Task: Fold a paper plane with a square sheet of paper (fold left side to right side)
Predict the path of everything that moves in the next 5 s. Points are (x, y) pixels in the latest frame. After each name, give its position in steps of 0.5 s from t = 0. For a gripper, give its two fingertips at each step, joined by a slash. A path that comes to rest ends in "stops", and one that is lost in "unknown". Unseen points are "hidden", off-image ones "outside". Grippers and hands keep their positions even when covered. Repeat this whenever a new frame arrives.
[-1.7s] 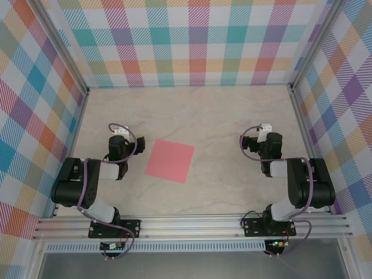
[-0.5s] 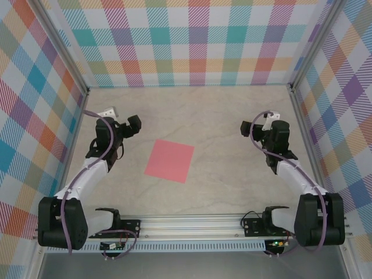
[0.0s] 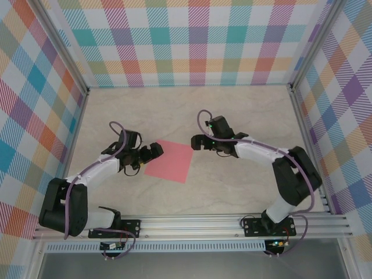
pink square paper: (170, 160) (170, 160) (170, 160) (170, 160) (171, 159) (189, 140) (194, 133) (192, 135) (192, 141) (190, 144) (190, 145)
robot's left gripper: (146, 161)/(161, 152) (150, 167)/(164, 158) (149, 167)/(164, 158) (149, 167)/(165, 158) (144, 160)/(160, 152) (143, 153)/(159, 146) (163, 127)/(172, 126) (179, 130)/(181, 131) (179, 132)/(179, 132) (177, 143)/(177, 143) (175, 141)/(177, 140)
robot's right gripper: (195, 142)/(213, 141) (184, 141)/(202, 140) (177, 148)/(196, 147) (170, 155)/(185, 153) (177, 156)/(180, 156) (196, 143)/(197, 143) (205, 131)/(206, 130) (205, 133)/(206, 132) (211, 132)/(229, 130) (206, 138)/(216, 140) (201, 144)/(205, 146)

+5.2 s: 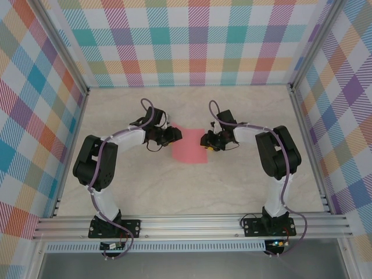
pink square paper: (190, 145) (195, 144) (196, 144) stops
robot's left gripper: (176, 141)/(182, 138) (190, 137)/(196, 133) (191, 138)/(196, 135) (192, 139)/(196, 137) (192, 139)/(196, 137) (185, 142)/(192, 139) (188, 146)/(195, 143) stops
robot's right gripper: (201, 145)/(205, 147) (201, 146)/(205, 148) (204, 137)/(211, 142) (197, 132)/(202, 137) (199, 137)/(199, 137) (205, 143)/(205, 143) (205, 143)/(206, 144) (209, 140)/(215, 142) (213, 147)/(219, 149) stops

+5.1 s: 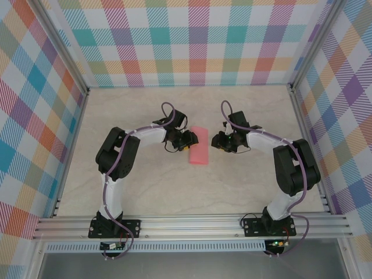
robot's left gripper: (190, 147)/(197, 144) (190, 147)/(196, 145) (190, 147)/(196, 145) (190, 147)/(196, 145) (190, 147)/(196, 145) (189, 147)/(196, 144) (191, 140)/(197, 137) (195, 148)/(199, 146) (191, 150)/(195, 148) (185, 149)/(189, 147) (197, 141)/(201, 140)
robot's right gripper: (212, 145)/(217, 147) (211, 145)/(214, 146) (211, 145)/(214, 146) (209, 144)/(210, 145) (205, 146)/(205, 146) stops

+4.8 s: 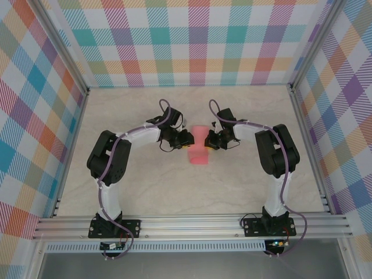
robot's left gripper: (190, 145)/(194, 144) (196, 145)/(199, 143) (190, 142)/(194, 140) (185, 136)/(187, 135) (197, 136)/(199, 135) (191, 134)/(193, 133) (188, 127)/(190, 125) (191, 130)/(193, 129) (197, 142)/(200, 141) stops
robot's right gripper: (205, 147)/(205, 147) (205, 147)/(205, 147) (205, 147)/(205, 147) (205, 147)/(205, 147) (205, 147)/(205, 147) (205, 147)/(206, 147) (205, 147)/(205, 147) (205, 147)/(205, 147) (204, 147)/(204, 147) (203, 133)/(203, 133) (200, 133)/(200, 133)

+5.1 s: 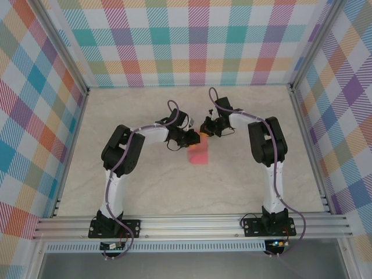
robot's left gripper: (198, 144)/(200, 143) (195, 151)/(198, 151) (193, 159)/(196, 159) (193, 164)/(196, 164) (192, 170)/(195, 170) (188, 144)/(193, 142) (192, 135)/(196, 134) (191, 138)/(195, 137) (191, 138)/(195, 137) (188, 139)/(194, 137) (192, 151)/(202, 154)
robot's right gripper: (200, 133)/(200, 133) (200, 134)/(200, 134) (200, 134)/(200, 134) (200, 135)/(200, 135) (200, 135)/(200, 135) (204, 125)/(213, 127) (209, 154)/(221, 158) (204, 149)/(216, 154) (201, 146)/(210, 152) (200, 145)/(206, 149) (199, 139)/(204, 143)

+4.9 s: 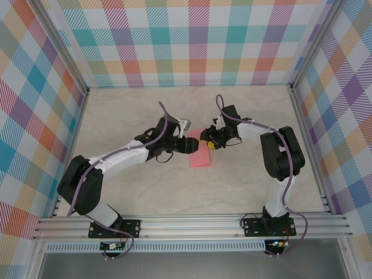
robot's left gripper: (188, 143)/(198, 145) (199, 161)/(211, 169) (200, 157)/(210, 164) (202, 162)/(203, 162) (204, 161)/(204, 161) (196, 159)/(196, 159) (193, 157)/(193, 157) (190, 154)/(190, 154) stops
robot's right gripper: (200, 141)/(205, 145) (198, 139)/(203, 143) (197, 139)/(202, 143) (198, 130)/(205, 134) (215, 133)/(220, 136) (208, 159)/(208, 159) (209, 162)/(209, 162) stops

